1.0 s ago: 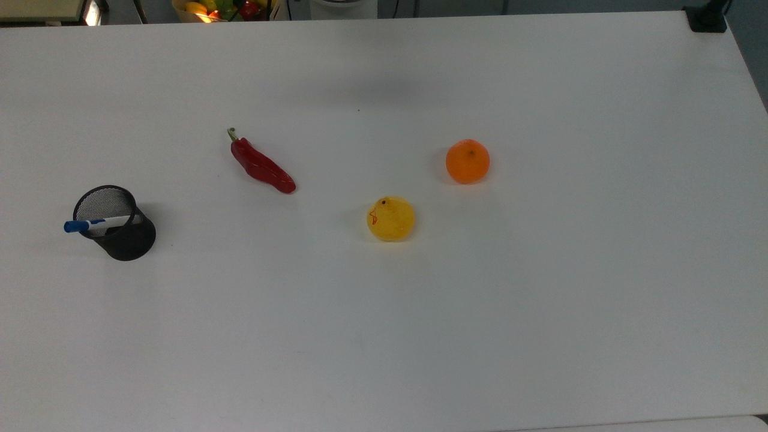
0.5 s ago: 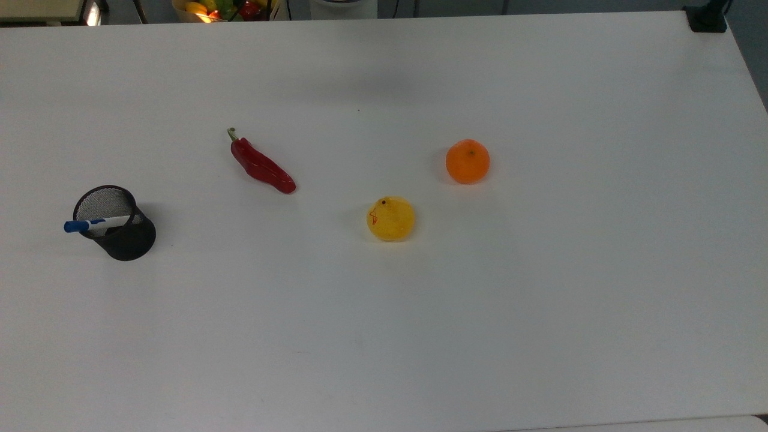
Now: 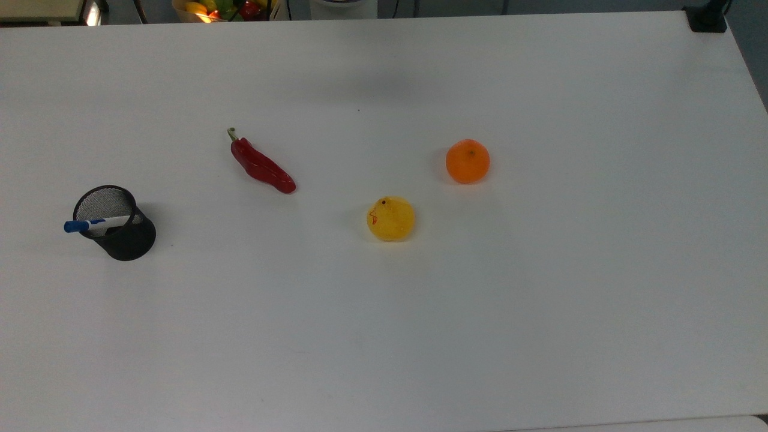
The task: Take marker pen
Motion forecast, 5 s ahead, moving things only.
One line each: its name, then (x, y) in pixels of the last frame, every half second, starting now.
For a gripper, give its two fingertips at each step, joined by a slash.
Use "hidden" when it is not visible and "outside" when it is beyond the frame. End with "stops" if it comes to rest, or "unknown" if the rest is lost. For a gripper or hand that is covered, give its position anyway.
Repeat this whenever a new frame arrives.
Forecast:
blue and white marker pen: (103, 223) (103, 223) (103, 223) (103, 223) (103, 223) (103, 223) (103, 223) (100, 221) (100, 220) (109, 188) (216, 134)
gripper: outside (219, 29)/(284, 36) (128, 107)/(187, 124) (73, 166)/(124, 191) (39, 189)/(76, 213) (34, 206)/(68, 229) (45, 215)/(75, 235) (60, 228)/(68, 233) (54, 229)/(62, 234) (38, 191)/(48, 195) (179, 150)/(189, 152)

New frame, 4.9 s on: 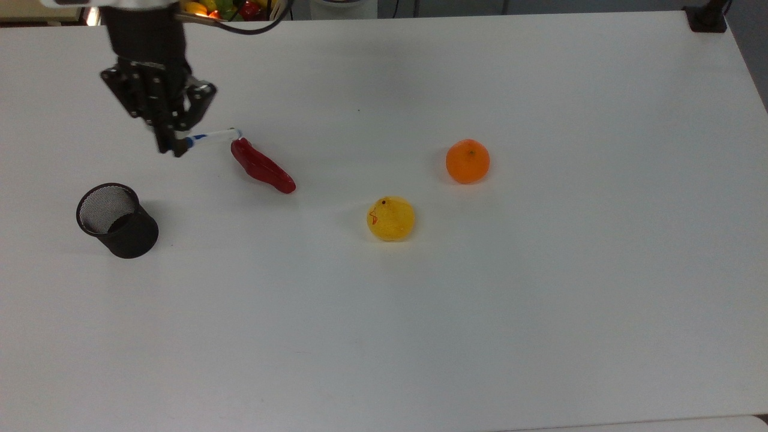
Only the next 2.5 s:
blue and white marker pen: (205, 137) (307, 110) (338, 121) (343, 125) (347, 125) (349, 125)
gripper: (158, 153)/(169, 156) (303, 137)/(313, 137) (336, 152)/(344, 151) (334, 156)/(356, 153) (315, 151)/(367, 145) (276, 41)/(337, 37)

